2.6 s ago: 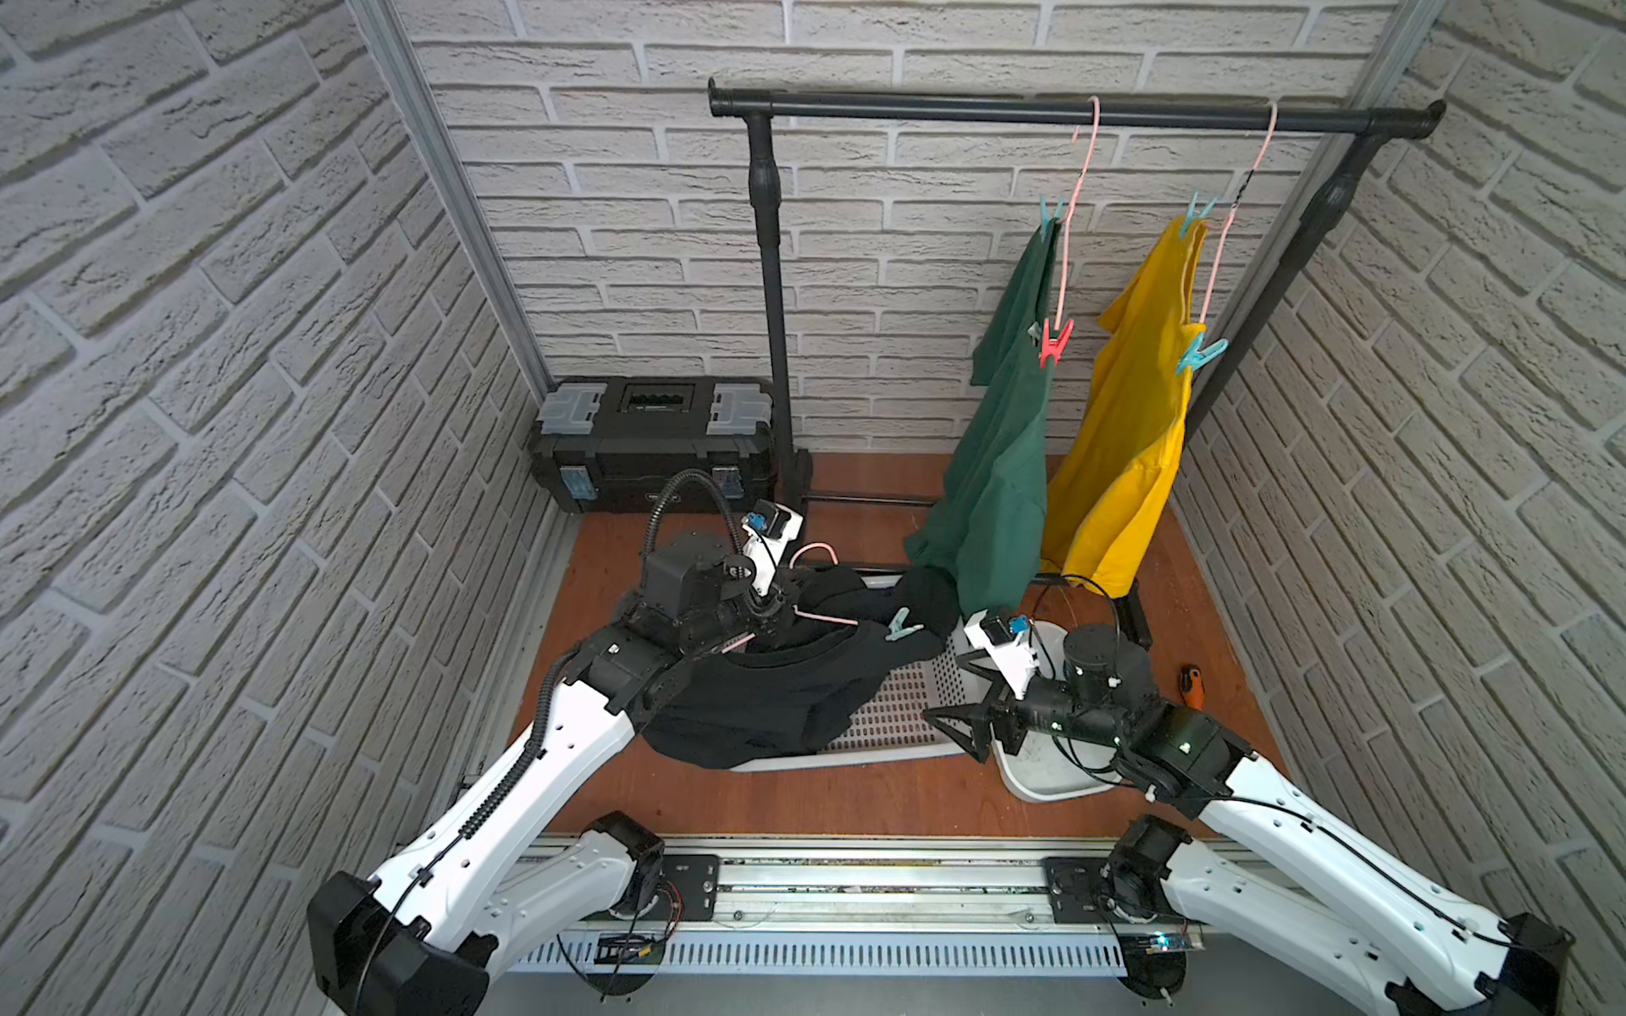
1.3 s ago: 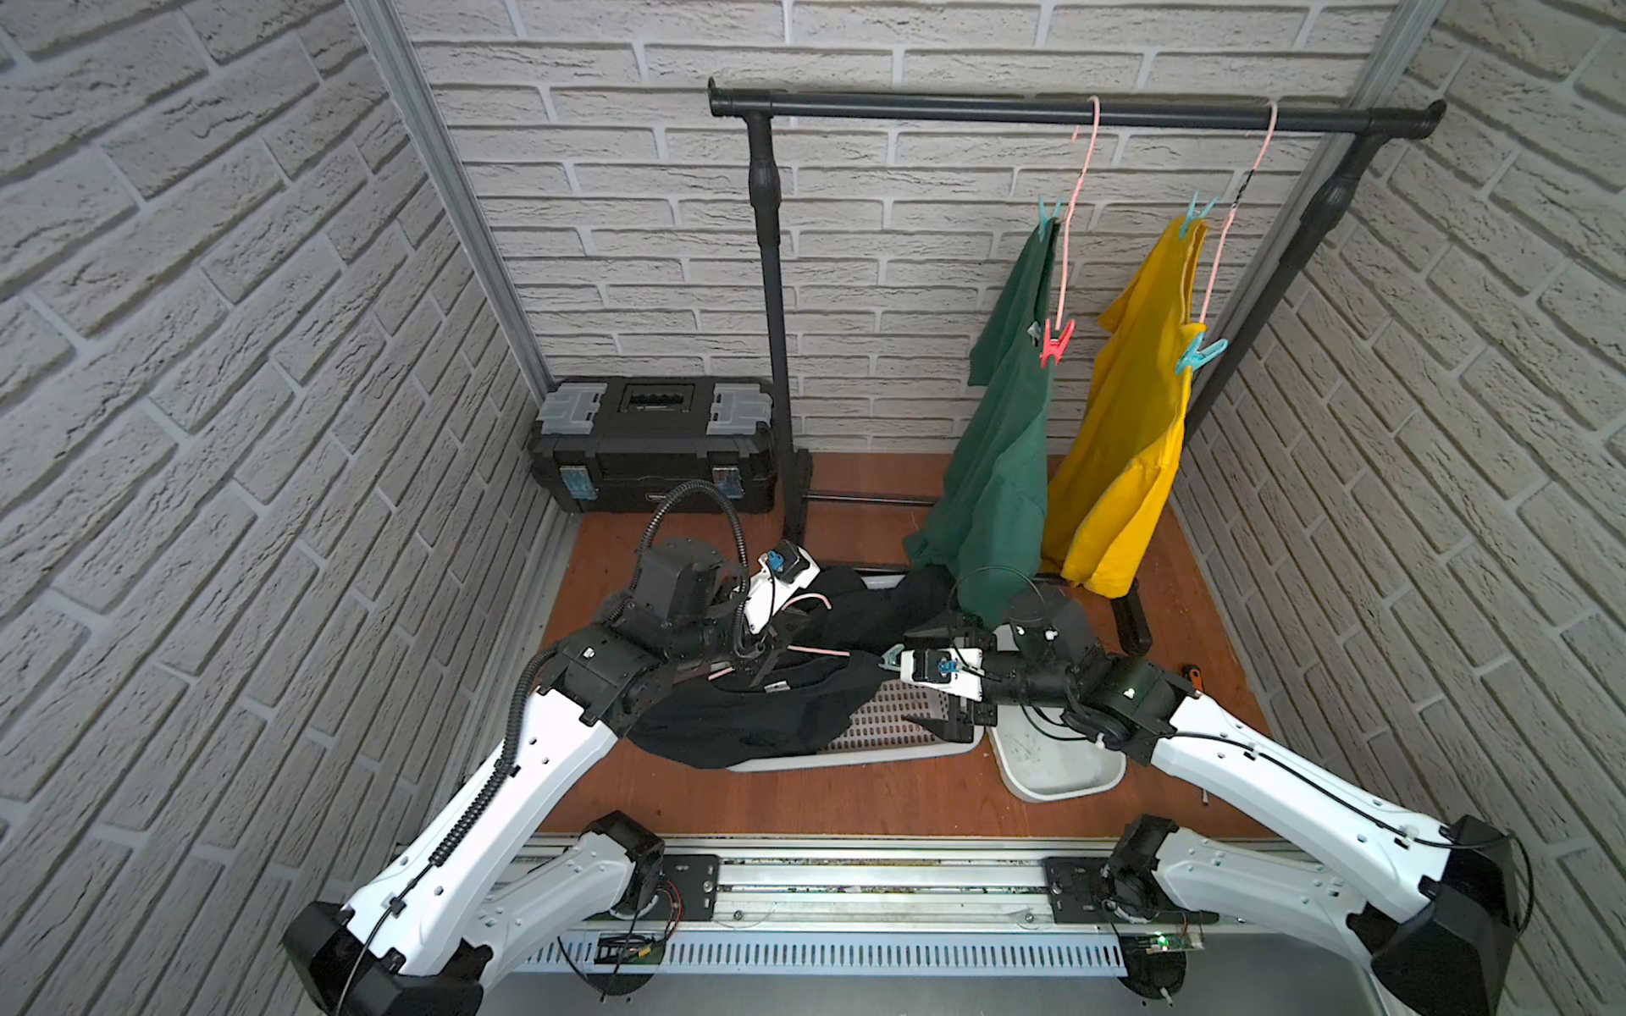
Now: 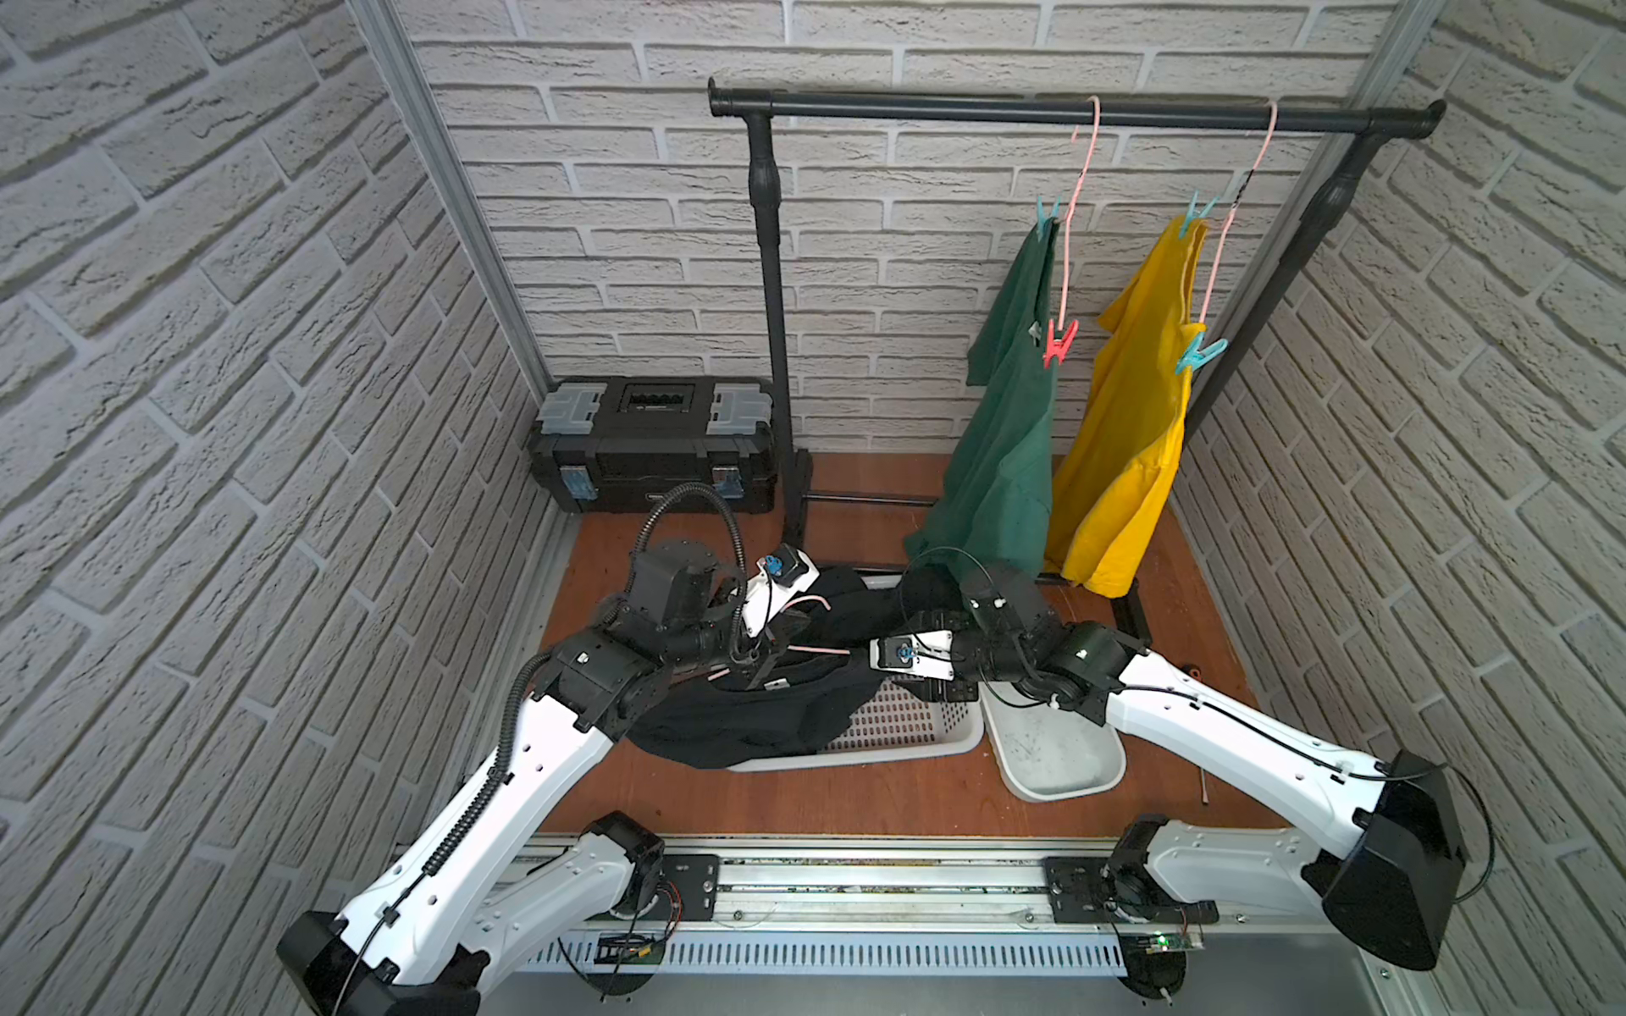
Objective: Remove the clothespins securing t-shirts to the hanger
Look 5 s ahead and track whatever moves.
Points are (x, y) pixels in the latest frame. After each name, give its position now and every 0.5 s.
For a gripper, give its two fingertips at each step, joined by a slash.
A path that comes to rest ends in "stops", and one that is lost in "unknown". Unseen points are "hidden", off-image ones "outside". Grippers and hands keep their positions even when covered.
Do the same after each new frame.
robot's right gripper: (890, 678)/(890, 635) (889, 665)/(890, 636) (886, 656)/(887, 647) (901, 654)/(902, 646) (937, 648)/(940, 641) (983, 661)/(987, 654) (1012, 651)/(1017, 646) (1008, 660)/(1027, 642) (991, 676)/(1030, 636) (943, 697)/(989, 646) (885, 681)/(934, 634)

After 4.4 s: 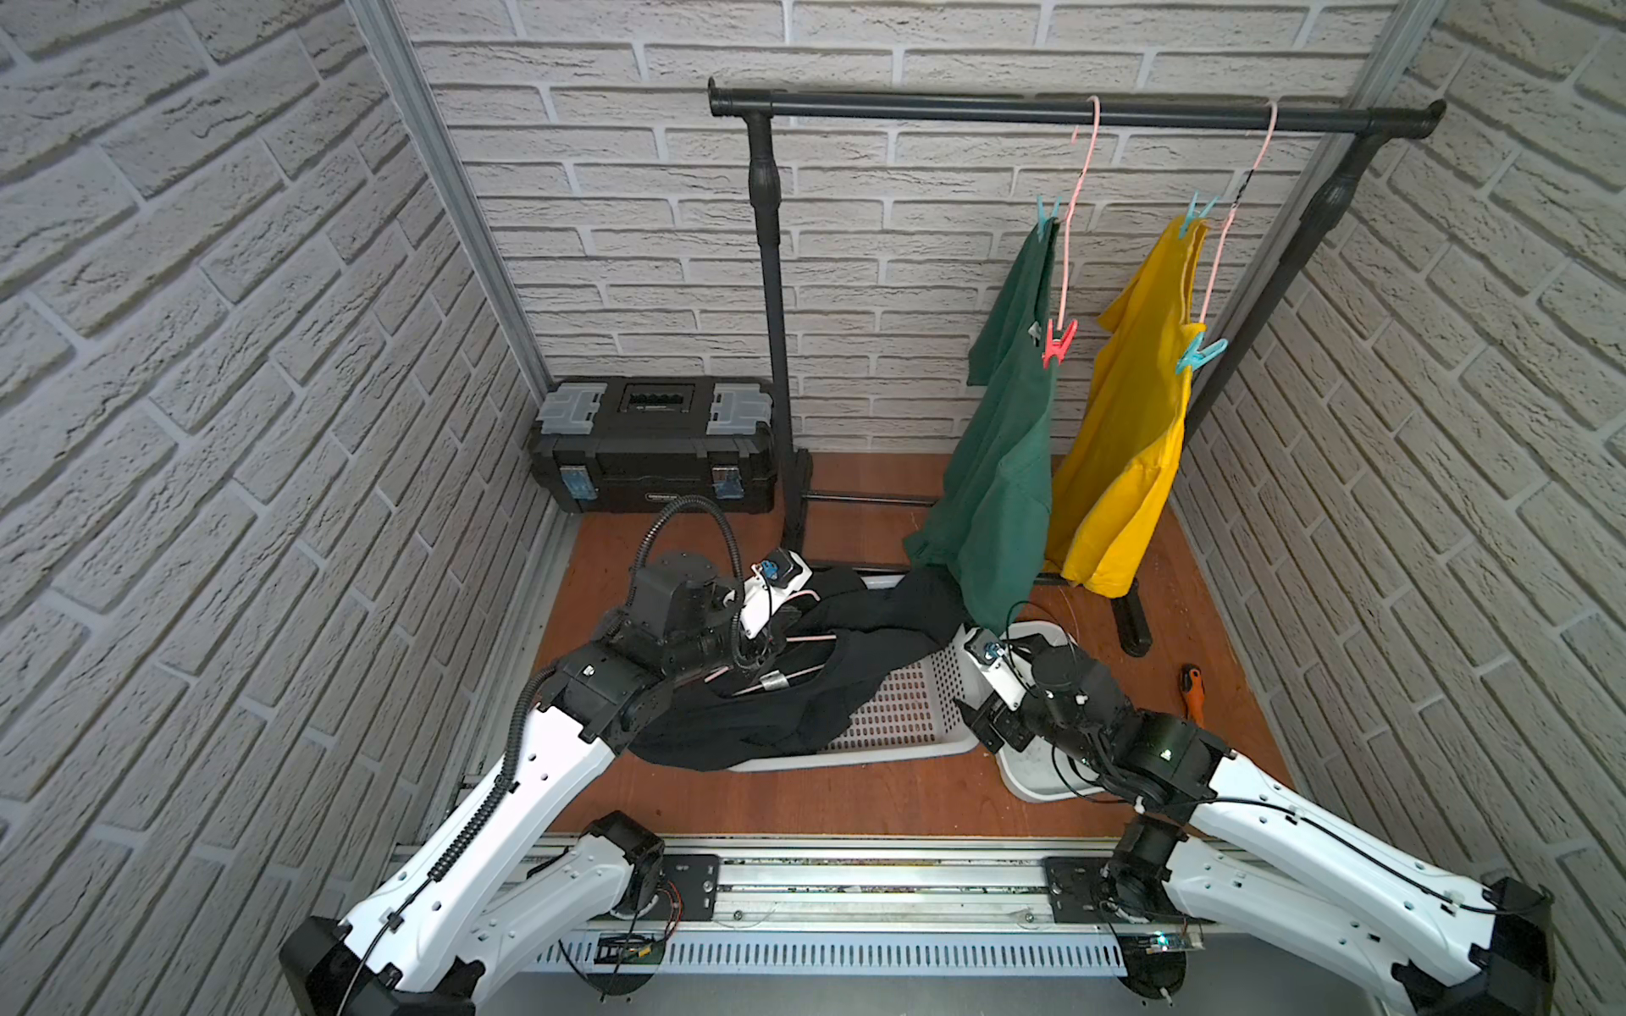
robot's left gripper: (794, 613)/(796, 616) (790, 611)/(793, 614) (785, 599)/(788, 601) (782, 584)/(785, 585) (788, 580)/(791, 582) (789, 581)/(792, 582) (789, 581)/(792, 582) (790, 585)/(793, 586) (787, 598)/(790, 599) (783, 591)/(787, 593) (785, 585)/(789, 586)
robot's right gripper: (951, 699)/(998, 647) (895, 691)/(942, 641) (846, 642)/(890, 611) (826, 633)/(860, 612) (818, 625)/(846, 614) (831, 613)/(846, 609) (843, 605)/(843, 605) (871, 587)/(872, 587) (904, 577)/(907, 578) (856, 607)/(875, 606) (833, 623)/(855, 622)

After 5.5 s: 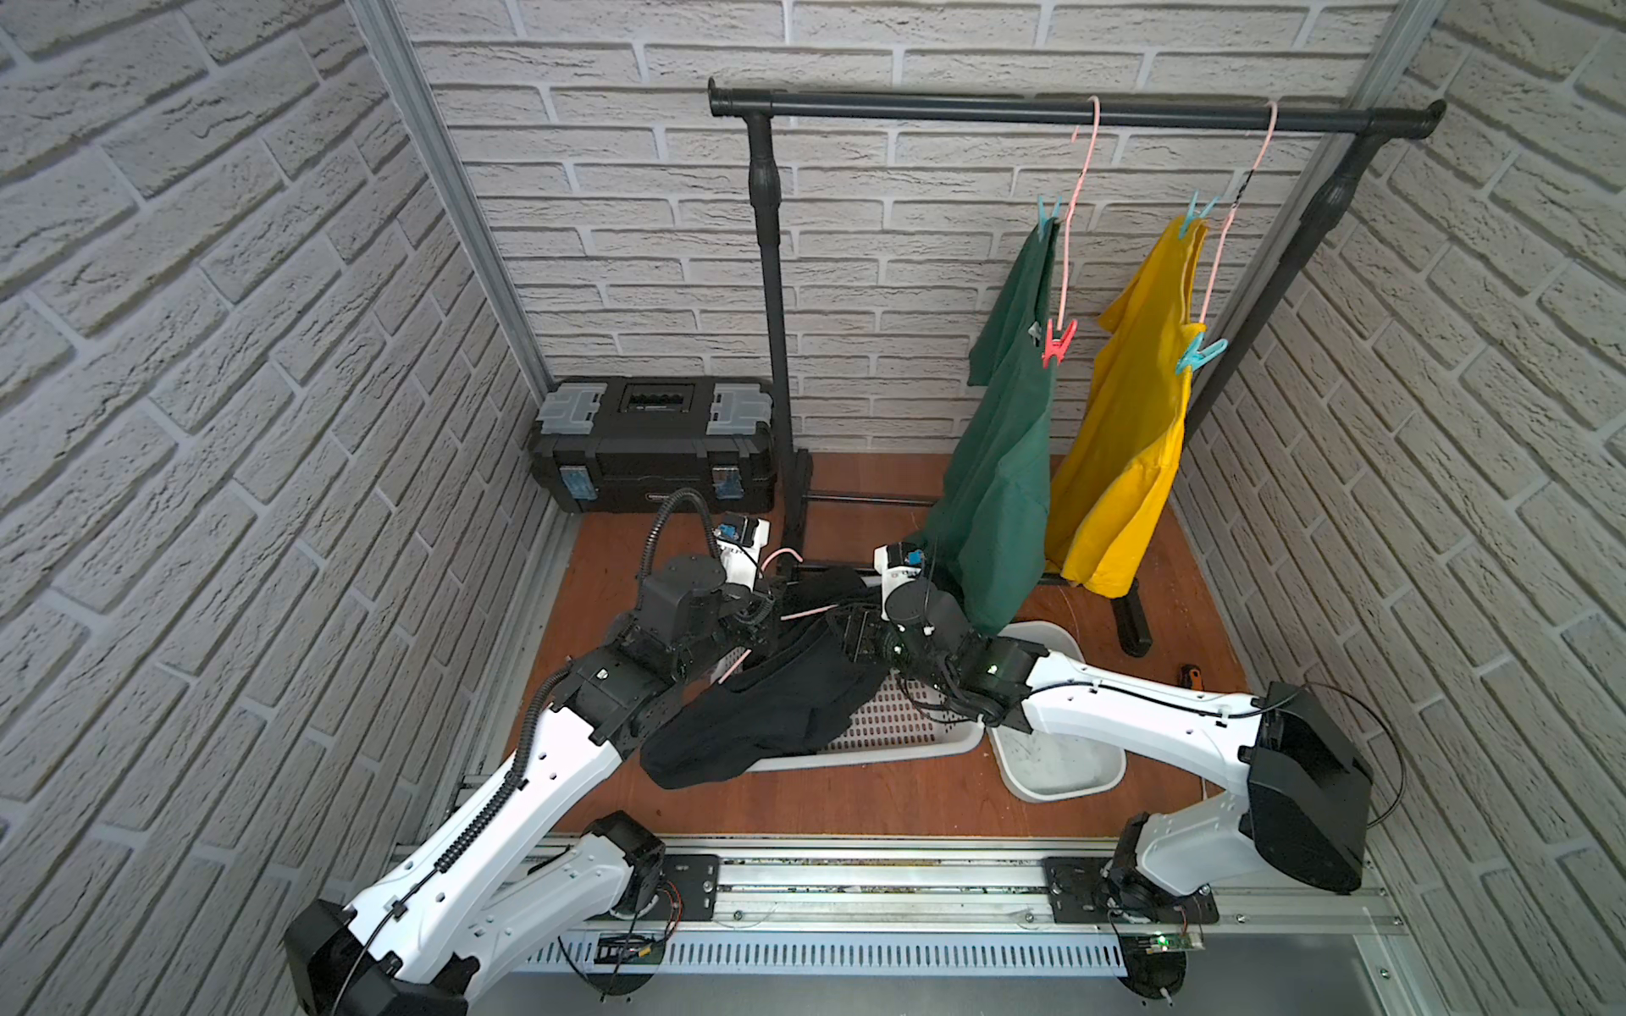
black t-shirt: (780, 676) (783, 676) (790, 676) (801, 676) (810, 676) (819, 670) (822, 668) (816, 669) stops
pink wire hanger: (775, 627) (775, 627) (777, 625) (792, 630) (805, 632) (831, 632) (837, 626) (807, 599) (775, 584) stops
green t-shirt: (1001, 444) (1001, 444) (1001, 442) (1012, 436) (1024, 429) (1029, 424) (1031, 422) (1027, 423) (1016, 429) stops
robot's left gripper: (783, 583)/(786, 584) (783, 584)/(786, 585) (782, 584)/(786, 585) (783, 596)/(786, 598) (796, 607)/(799, 609) (809, 617)/(811, 620) (813, 628)/(816, 631) (778, 579)/(782, 581) (754, 570)/(758, 571) stops
robot's right gripper: (825, 611)/(847, 613) (839, 610)/(848, 612) (872, 599)/(873, 599) (918, 587)/(918, 587) (939, 586)/(939, 586) (955, 576)/(956, 576) (962, 587)/(962, 588) (914, 561)/(915, 561) (828, 562)/(829, 562) (833, 577)/(834, 577) (896, 608)/(896, 608)

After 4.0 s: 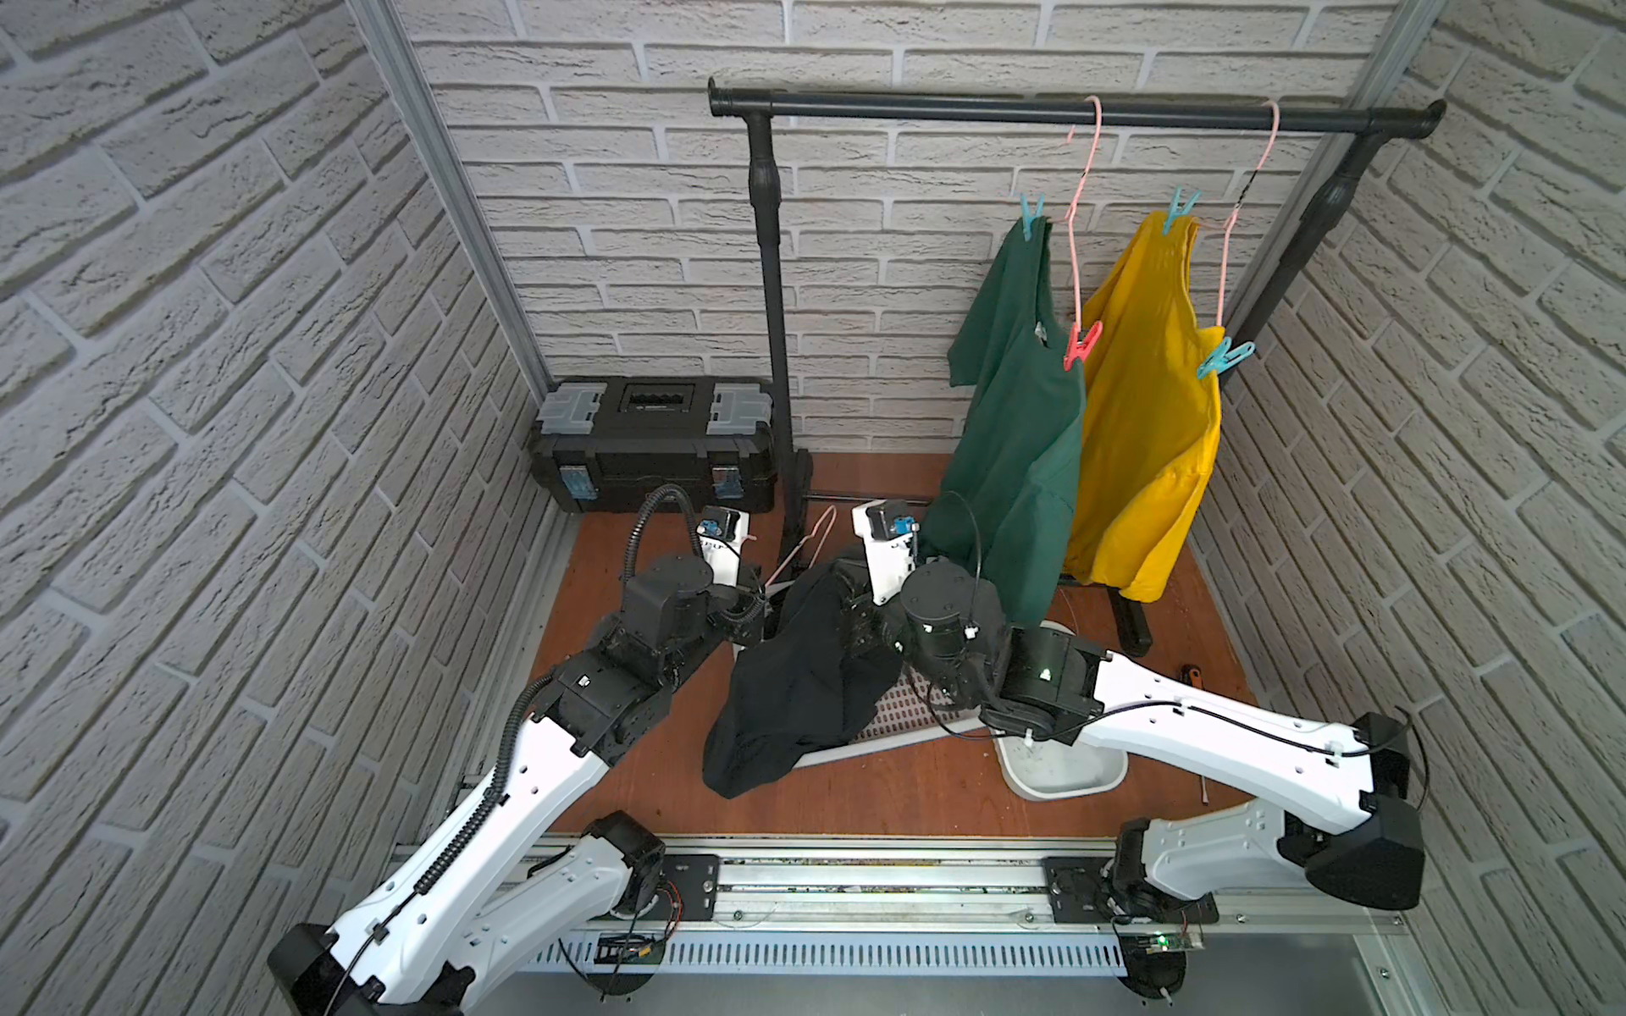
pink wire hanger: (775, 584) (780, 587) (785, 589) (796, 579) (812, 560) (818, 534) (813, 516) (803, 488) (801, 487) (804, 483) (810, 470)
robot's left gripper: (754, 570)/(758, 571) (751, 570)/(755, 570) (761, 568)/(764, 568) (773, 554)/(777, 554) (796, 530)/(800, 530) (808, 494)/(811, 494) (805, 469)/(809, 470) (784, 441)/(788, 441) (778, 442)/(782, 442) (775, 436)/(779, 435) (777, 427)/(780, 426)
robot's right gripper: (828, 562)/(829, 562) (833, 577)/(834, 577) (896, 608)/(896, 608) (895, 625)/(912, 622) (895, 635)/(934, 625) (888, 640)/(931, 625) (885, 641)/(938, 623) (911, 631)/(966, 615) (907, 639)/(953, 618) (858, 615)/(896, 592) (802, 630)/(829, 611)

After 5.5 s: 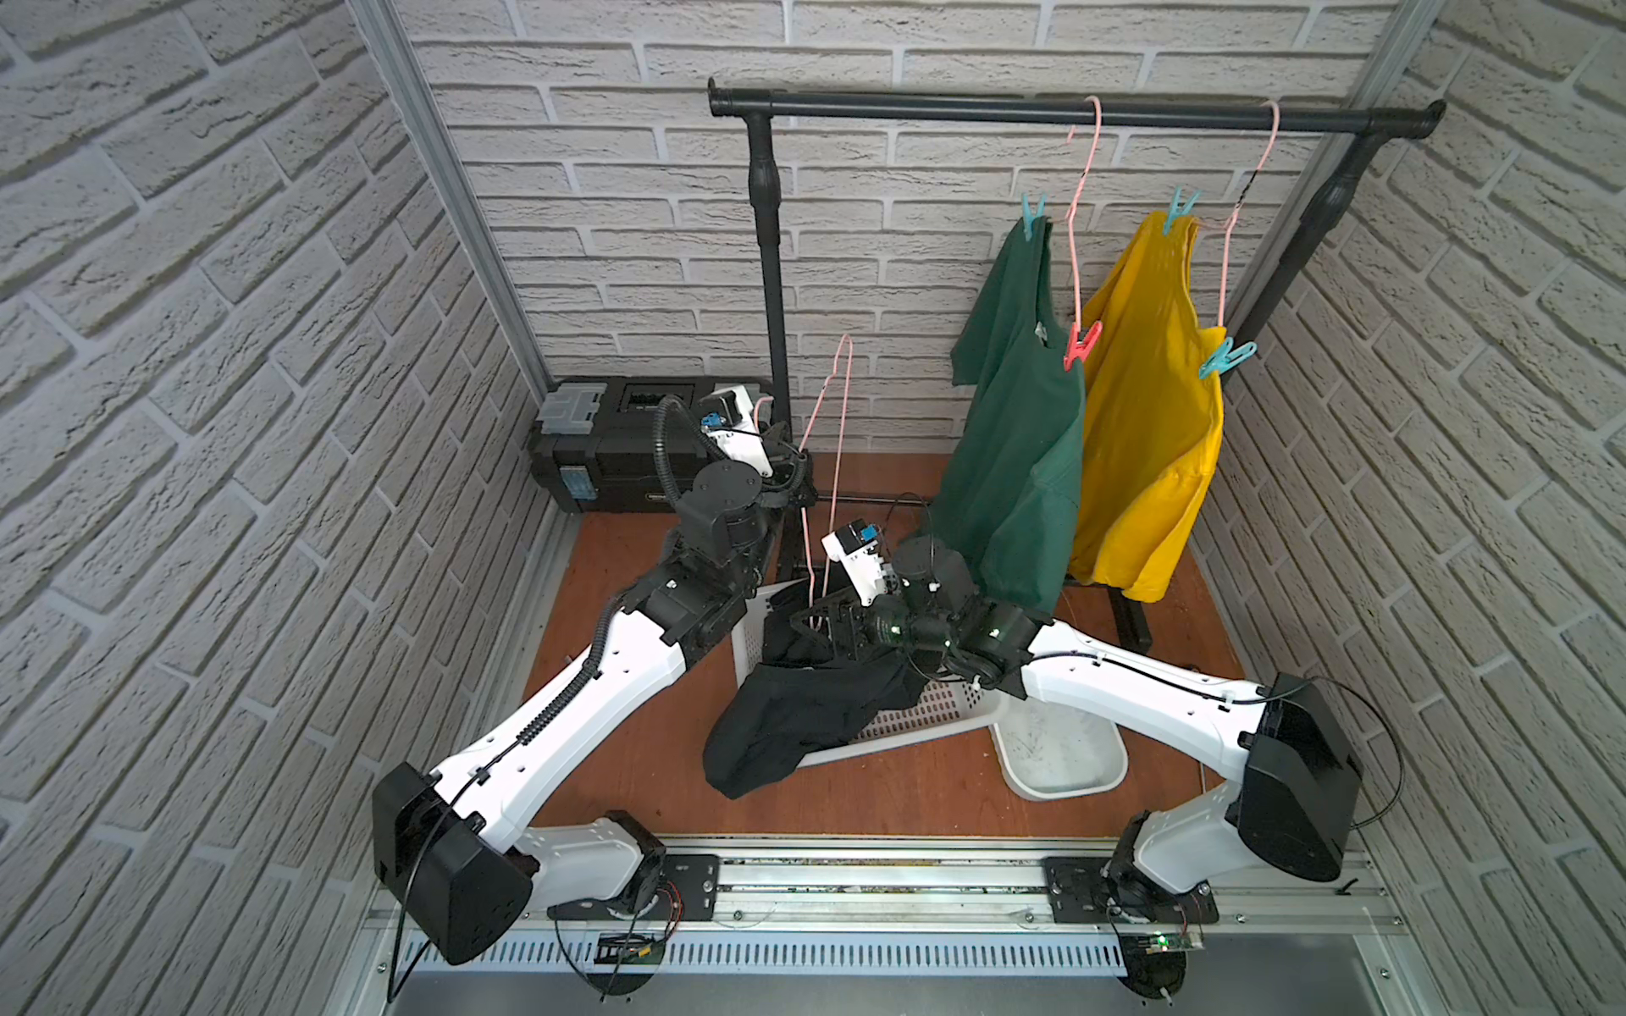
pink wire hanger: (816, 467) (816, 462) (816, 465) (836, 444) (845, 373) (854, 301) (856, 234) (850, 225) (851, 226) (843, 230) (839, 256)
robot's left gripper: (783, 428)/(787, 428) (779, 427)/(782, 426) (758, 432)/(807, 425) (716, 472)/(787, 466) (715, 547)/(785, 551) (716, 596)/(782, 601) (715, 608)/(781, 611) stops
robot's right gripper: (790, 617)/(809, 606) (799, 609)/(800, 609) (800, 607)/(801, 607) (812, 592)/(813, 592) (819, 531)/(820, 531) (817, 447)/(818, 447) (801, 389)/(801, 389) (793, 359)/(794, 359) (798, 365)/(801, 365) (795, 379)/(823, 387) (821, 397)/(859, 399)

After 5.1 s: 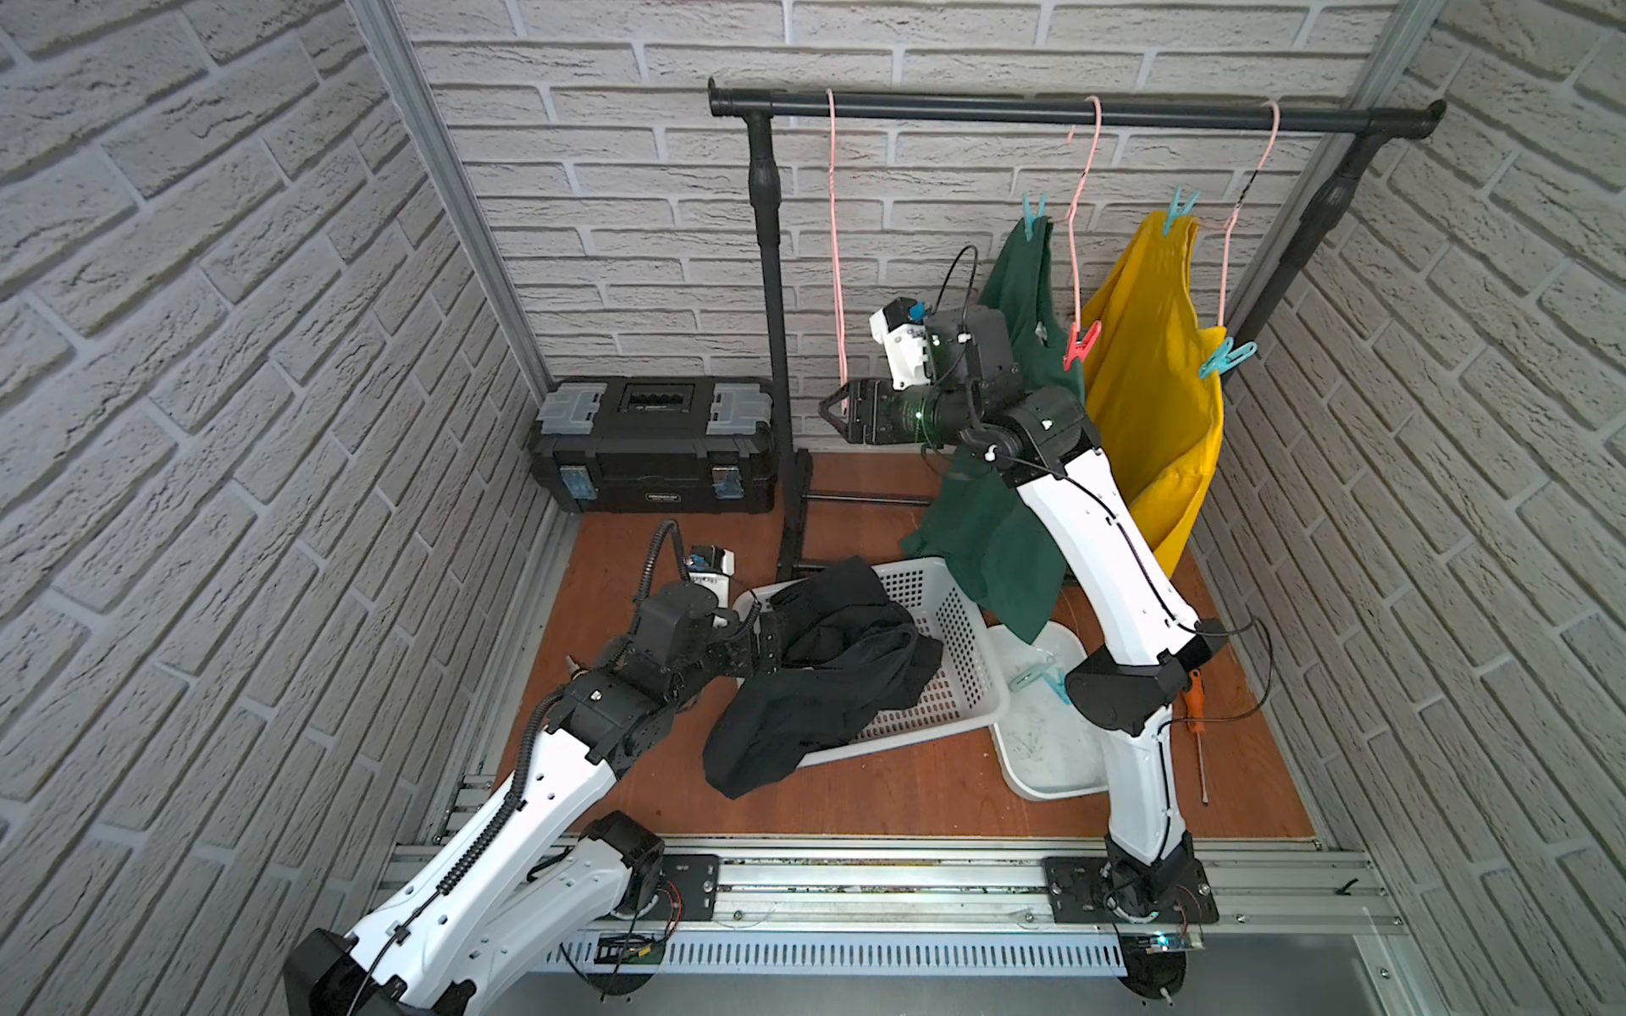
black t-shirt: (818, 676) (818, 676) (818, 676) (818, 676) (818, 676) (818, 676) (822, 669) (837, 658) stops
robot's left gripper: (718, 617)/(783, 618) (720, 617)/(784, 618) (727, 618)/(790, 619) (727, 622)/(790, 622) (730, 677)/(793, 674) (744, 713)/(790, 703) (769, 694)/(772, 693) (820, 604)/(822, 603) (845, 608)/(860, 607) (819, 600)/(875, 603) (803, 603)/(859, 613)
robot's right gripper: (826, 405)/(865, 405) (840, 475)/(883, 459) (870, 518)/(921, 492) (897, 588)/(947, 552) (912, 595)/(963, 564) (909, 596)/(960, 569) (914, 604)/(966, 578) (926, 609)/(976, 582) (945, 573)/(993, 543) (1021, 519)/(1077, 487) (1039, 438)/(1114, 426)

